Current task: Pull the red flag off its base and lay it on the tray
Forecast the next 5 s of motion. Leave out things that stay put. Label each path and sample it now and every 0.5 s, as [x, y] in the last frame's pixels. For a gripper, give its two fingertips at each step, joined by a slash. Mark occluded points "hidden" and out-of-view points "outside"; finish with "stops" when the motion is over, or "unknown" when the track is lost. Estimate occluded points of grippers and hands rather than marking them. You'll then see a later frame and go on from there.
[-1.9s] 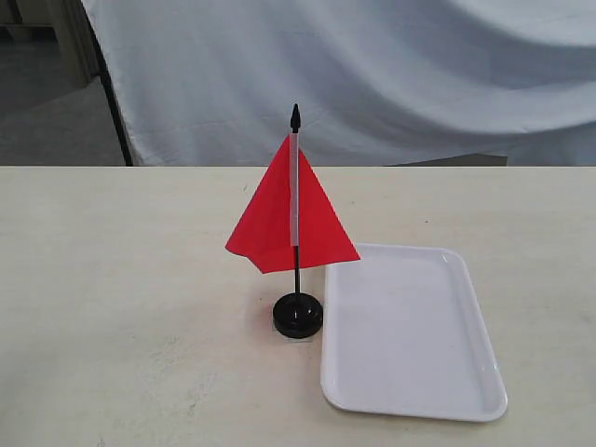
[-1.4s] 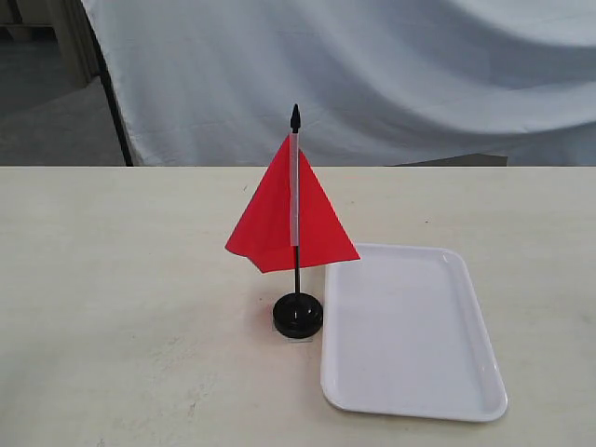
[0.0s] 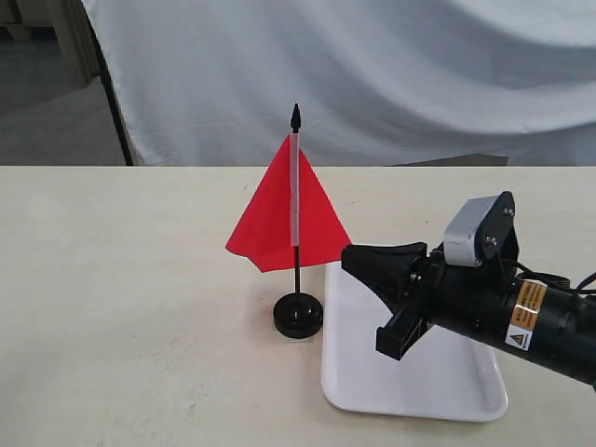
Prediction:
red flag on a black pole: [292, 214] [292, 214] [292, 214] [288, 216] [279, 215] [315, 171] [399, 173] [426, 228] [453, 283] [423, 309] [396, 320]
robot's right gripper: [350, 253]/[350, 253] [326, 272]/[382, 221] [291, 263]/[332, 207] [262, 274]/[299, 220] [274, 232]/[276, 230] [293, 155]/[295, 154] [387, 165]/[389, 164] [560, 120]/[564, 118] [476, 254]/[479, 253] [408, 300]/[411, 300] [389, 304]/[392, 305]

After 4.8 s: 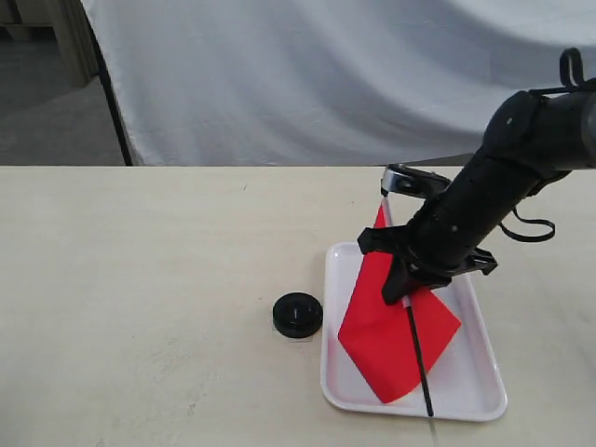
red flag on a black pole: [397, 320] [396, 320] [386, 336] stops
robot's right gripper: [388, 298]/[390, 298] [389, 301]/[392, 301] [380, 295]/[425, 297] [505, 223]/[506, 223] outside outside outside outside outside outside outside

